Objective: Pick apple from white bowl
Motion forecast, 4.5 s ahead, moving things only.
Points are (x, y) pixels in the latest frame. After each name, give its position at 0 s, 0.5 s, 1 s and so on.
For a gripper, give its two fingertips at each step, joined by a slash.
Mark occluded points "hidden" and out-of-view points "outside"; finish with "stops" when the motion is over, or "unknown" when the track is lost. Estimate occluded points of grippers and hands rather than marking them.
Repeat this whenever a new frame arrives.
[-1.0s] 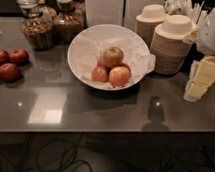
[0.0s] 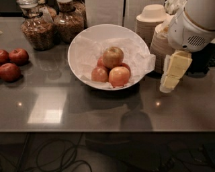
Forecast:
red-green apple: (113, 58) (113, 58) (113, 58) (113, 58) (113, 58) (113, 58) (113, 58) (113, 58) (113, 58) (114, 52)
robot gripper: (164, 91)/(160, 39) (160, 89)/(158, 38) (143, 81)/(144, 33) (125, 75)/(128, 32) (114, 78)/(116, 39) (109, 73)/(114, 44) (106, 67)/(110, 50) (106, 66)/(110, 51) (106, 65)/(110, 51) (110, 59)/(111, 43)

